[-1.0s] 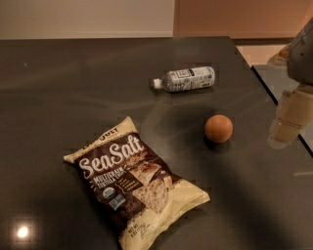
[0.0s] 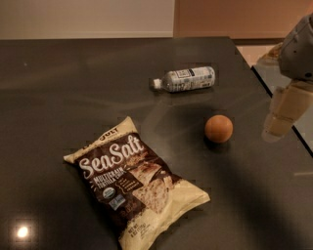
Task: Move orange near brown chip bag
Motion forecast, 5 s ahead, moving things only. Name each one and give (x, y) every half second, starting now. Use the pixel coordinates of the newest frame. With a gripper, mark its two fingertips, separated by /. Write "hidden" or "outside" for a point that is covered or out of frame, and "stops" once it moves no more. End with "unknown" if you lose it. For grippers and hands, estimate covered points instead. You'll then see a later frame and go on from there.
orange: (219, 129) (219, 129) (219, 129) (219, 129) (219, 129) (219, 129) (221, 130) (214, 130) (198, 135) (189, 141) (185, 145)
robot gripper: (268, 139)/(258, 62) (252, 142)/(241, 71) (238, 149)/(224, 83) (233, 154)/(218, 90) (229, 155)/(213, 93) (224, 149)/(213, 106) (223, 141)/(216, 117) (216, 141)/(208, 116) (202, 146)/(191, 120) (193, 153)/(181, 126) (190, 157)/(177, 130)

